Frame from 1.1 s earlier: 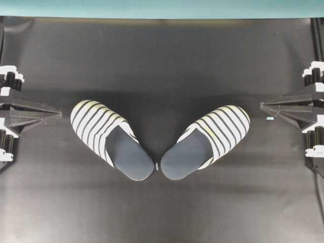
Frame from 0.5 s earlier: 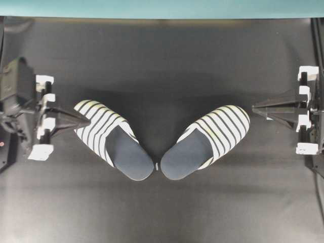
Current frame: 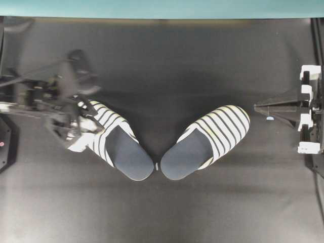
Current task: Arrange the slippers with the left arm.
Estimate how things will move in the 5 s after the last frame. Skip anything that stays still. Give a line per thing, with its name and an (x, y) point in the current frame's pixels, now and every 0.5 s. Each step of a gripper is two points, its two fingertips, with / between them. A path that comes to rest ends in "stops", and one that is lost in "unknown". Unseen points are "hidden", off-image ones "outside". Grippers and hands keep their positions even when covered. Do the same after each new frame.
striped slipper: (111, 139) (111, 139) (111, 139) (111, 137) (127, 130) (135, 129) (136, 132) (139, 134) stops
robot's left gripper: (96, 109)/(104, 125) (105, 112)/(121, 138) (99, 109)/(115, 132) (109, 118)/(111, 121) (133, 105)/(133, 109) (139, 108)/(139, 111) (141, 111)/(141, 114) (144, 108)/(146, 123) (148, 108)/(147, 141) (207, 117)/(189, 148) (225, 117)/(207, 144)
robot's right gripper: (258, 111)/(258, 107) (260, 113)/(259, 108) (265, 112)/(265, 107) (265, 113)/(265, 108) (265, 113)/(265, 108) (265, 114)/(265, 109) (265, 114)/(265, 109) (265, 114)/(265, 109) (265, 115)/(265, 110) stops

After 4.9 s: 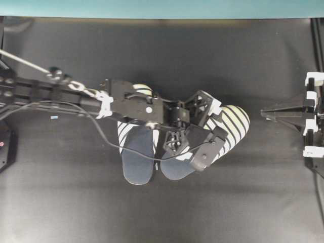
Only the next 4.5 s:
striped slipper: (206, 142) (206, 142) (208, 139) (185, 123) (181, 118) (181, 123) (181, 130) (181, 133) stops
robot's left gripper: (223, 116)/(205, 144) (217, 129)/(213, 136) (217, 123)/(216, 126) (192, 106)/(192, 110) (185, 101)/(185, 104) (183, 104)/(184, 107) (184, 110)/(184, 113) (182, 99)/(187, 130) (187, 108)/(187, 142) (162, 102)/(162, 139)
robot's right gripper: (265, 116)/(265, 111) (266, 116)/(266, 112) (267, 116)/(267, 112) (267, 117)/(267, 112) (269, 116)/(269, 111) (269, 115)/(269, 111) (269, 115)/(269, 110) (270, 115)/(269, 110) (271, 115)/(271, 110) (276, 114)/(276, 110)

